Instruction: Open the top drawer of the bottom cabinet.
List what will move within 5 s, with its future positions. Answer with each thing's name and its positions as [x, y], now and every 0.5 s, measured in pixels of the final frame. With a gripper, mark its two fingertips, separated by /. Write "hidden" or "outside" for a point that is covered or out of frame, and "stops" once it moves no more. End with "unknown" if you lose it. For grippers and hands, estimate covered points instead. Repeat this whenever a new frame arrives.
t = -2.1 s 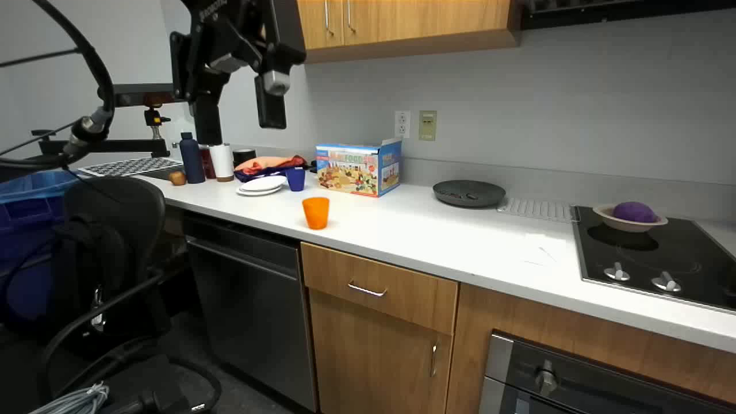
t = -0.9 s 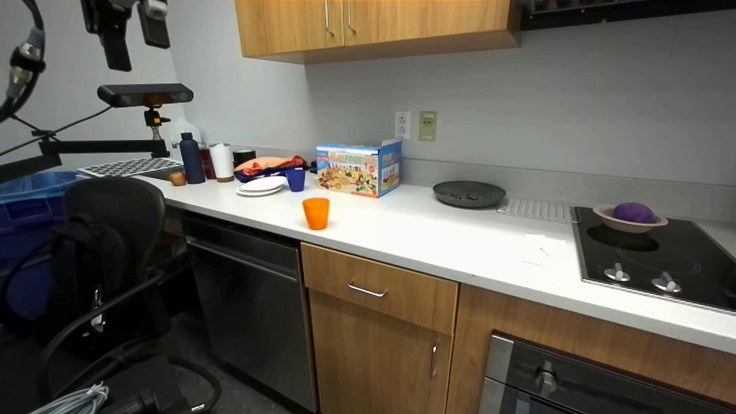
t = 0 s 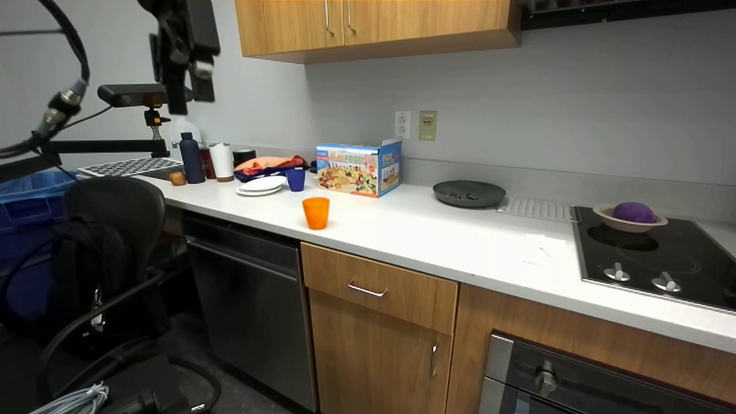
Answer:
black two-finger gripper: [178, 114]/[205, 101] [246, 189]/[264, 194] [266, 209]/[279, 219] [283, 231]/[284, 243] [313, 261]/[312, 278] [323, 268]/[320, 286] [321, 285]/[318, 304] [332, 300]/[329, 322] [349, 296]/[346, 321] [353, 294]/[350, 323] [358, 293]/[353, 324]

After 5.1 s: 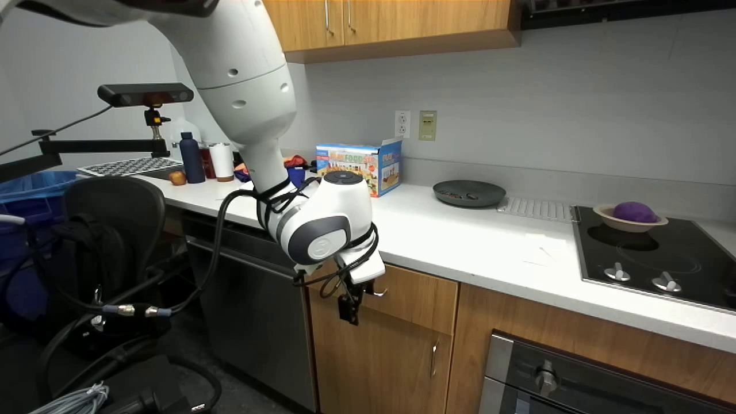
wooden drawer with metal handle: [377, 287] [377, 287] [377, 287] [377, 287] [377, 288] [375, 292] [368, 299] stops
black two-finger gripper: [359, 292]/[354, 324] [359, 289]/[354, 321] [359, 286]/[355, 317] [361, 287]/[357, 316] [359, 293]/[354, 325] [353, 299]/[347, 332] [341, 311]/[333, 346] [339, 316]/[329, 352] [366, 307]/[351, 346] [358, 309]/[348, 342] [350, 315]/[346, 344]

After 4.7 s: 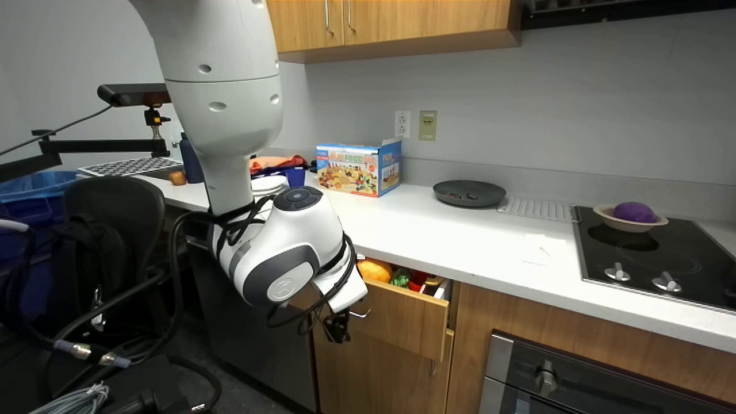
black two-finger gripper: [352, 312]/[344, 342] [349, 317]/[347, 346] [349, 317]/[352, 345] [358, 304]/[367, 329] [369, 270]/[393, 288] [350, 241]/[384, 257] [346, 246]/[381, 259] [345, 250]/[381, 260] [346, 256]/[381, 265] [348, 271]/[381, 281] [342, 277]/[376, 287]

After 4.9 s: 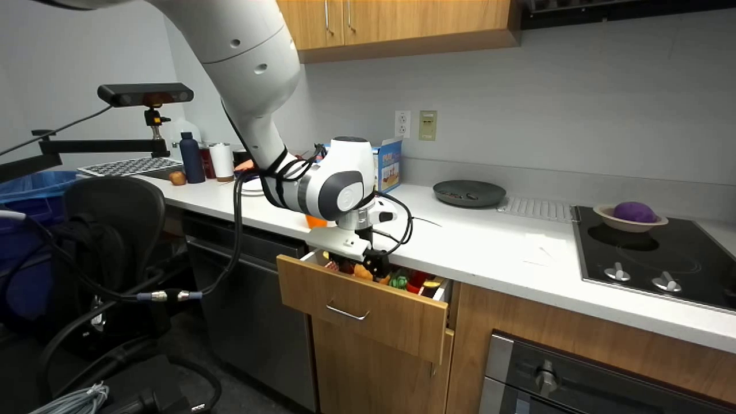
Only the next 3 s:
wooden drawer with metal handle: [363, 304] [353, 315] [331, 337] [325, 343] stops
black two-finger gripper: [345, 275]/[378, 285] [319, 290]/[356, 303] [277, 330]/[316, 347] [287, 326]/[323, 348] [313, 296]/[350, 316] [326, 265]/[362, 283] [321, 247]/[354, 265]

